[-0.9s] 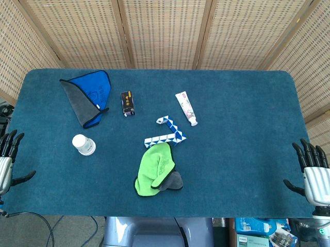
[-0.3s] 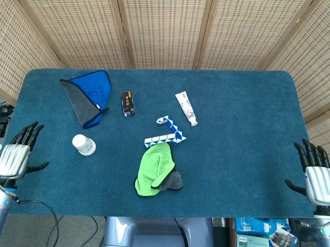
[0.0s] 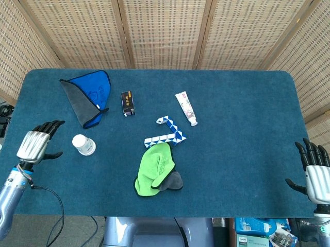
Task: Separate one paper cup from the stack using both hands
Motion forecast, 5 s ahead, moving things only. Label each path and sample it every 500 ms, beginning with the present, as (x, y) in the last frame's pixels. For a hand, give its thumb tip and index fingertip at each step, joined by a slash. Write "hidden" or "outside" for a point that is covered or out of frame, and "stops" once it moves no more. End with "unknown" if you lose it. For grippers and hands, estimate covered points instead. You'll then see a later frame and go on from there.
stack of white paper cups: (84, 145) (84, 144) (82, 143) (102, 141) (126, 136) (154, 134) (171, 134) (178, 135) stops
single white paper cup: (86, 146) (85, 145) (84, 144) (104, 142) (129, 138) (157, 136) (174, 135) (181, 136) stops
left robot hand: (62, 152)/(65, 121) (77, 150)/(82, 125) (79, 149)/(82, 129) (95, 147)/(95, 128) (117, 141)/(116, 121) (145, 138)/(145, 119) (162, 136)/(162, 118) (169, 137)/(169, 119) stops
right robot hand: (286, 179)/(295, 142) (287, 178)/(298, 141) (288, 178)/(299, 141) (288, 176)/(299, 140) (284, 170)/(294, 136) (264, 158)/(264, 135) (235, 151)/(229, 135) (207, 151)/(199, 138) (195, 150)/(186, 140) (191, 148)/(183, 139) (189, 147)/(181, 138)

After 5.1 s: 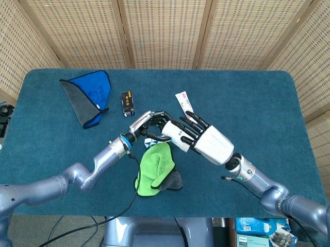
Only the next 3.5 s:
stack of white paper cups: (178, 136) (177, 136) (177, 136) (169, 129) (127, 118) (93, 121) (87, 132) (95, 133)
single white paper cup: (181, 137) (180, 137) (179, 137) (187, 142) (207, 143) (218, 145) hidden (227, 152)
left robot hand: (171, 138)/(170, 120) (170, 139)/(169, 121) (170, 139)/(168, 121) (161, 132)/(160, 116) (122, 123)/(120, 106) (89, 127)/(91, 109) (81, 137)/(83, 117) (80, 137)/(85, 105)
right robot hand: (189, 147)/(181, 138) (188, 146)/(180, 139) (188, 146)/(179, 139) (194, 149)/(188, 141) (210, 149)/(204, 144) (217, 148)/(211, 146) (217, 148)/(209, 144) (217, 143)/(204, 129)

